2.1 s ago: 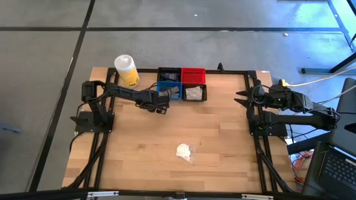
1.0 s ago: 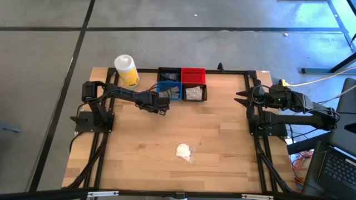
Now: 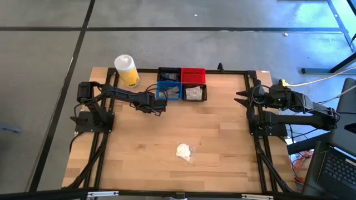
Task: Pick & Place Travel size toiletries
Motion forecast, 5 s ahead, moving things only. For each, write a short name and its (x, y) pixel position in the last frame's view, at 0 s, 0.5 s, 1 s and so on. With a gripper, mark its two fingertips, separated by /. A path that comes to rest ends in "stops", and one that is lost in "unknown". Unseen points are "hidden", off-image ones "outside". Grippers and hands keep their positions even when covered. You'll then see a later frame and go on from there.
robot's left gripper: (147, 108)/(147, 108) (146, 107)/(146, 107) (147, 100)/(147, 100) (164, 92)/(164, 92) (165, 91)/(165, 92) (167, 103)/(167, 104) (168, 107)/(170, 113) (171, 113)/(171, 118) (152, 105)/(152, 109) (149, 103)/(149, 107) (149, 103)/(149, 107)
robot's right gripper: (234, 99)/(236, 94) (234, 100)/(236, 93) (234, 99)/(236, 94) (234, 99)/(236, 94) (234, 99)/(236, 94) (234, 99)/(236, 93) (234, 100)/(236, 93) (233, 92)/(235, 86) (218, 100)/(217, 94) (206, 113)/(205, 109) (199, 135)/(198, 132)

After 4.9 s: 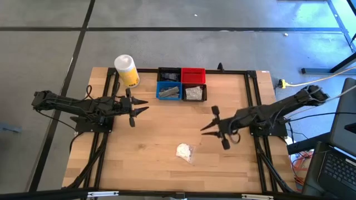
clear bag of white items: (185, 153) (185, 153) (185, 153) (185, 153) (185, 153) (185, 152) (184, 153) (184, 155) (184, 147) (186, 126) (188, 106)
robot's right gripper: (202, 133)/(201, 129) (193, 145)/(192, 141) (197, 162)/(194, 155) (190, 166)/(188, 160) (189, 167)/(186, 158) (191, 163)/(190, 156) (191, 159)/(191, 156) (191, 158)/(191, 158) (190, 155)/(190, 155) (193, 136)/(193, 136) (196, 111)/(196, 111)

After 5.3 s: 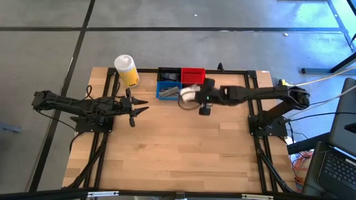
clear bag of white items: (189, 94) (190, 87) (191, 81) (192, 77) stops
robot's right gripper: (197, 97)/(197, 97) (196, 81)/(196, 81) (198, 78)/(198, 78) (199, 78)/(199, 78) (198, 79)/(199, 75) (195, 74)/(197, 69) (190, 91)/(191, 90) (186, 113)/(187, 113) (184, 122)/(184, 122) (191, 128)/(191, 128) (211, 116)/(211, 116)

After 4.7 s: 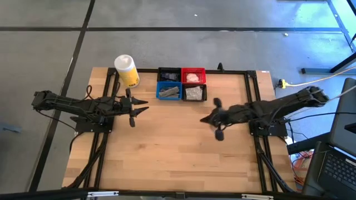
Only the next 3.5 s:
robot's right gripper: (199, 122)/(199, 122) (216, 114)/(216, 114) (220, 113)/(220, 113) (219, 113)/(219, 112) stops

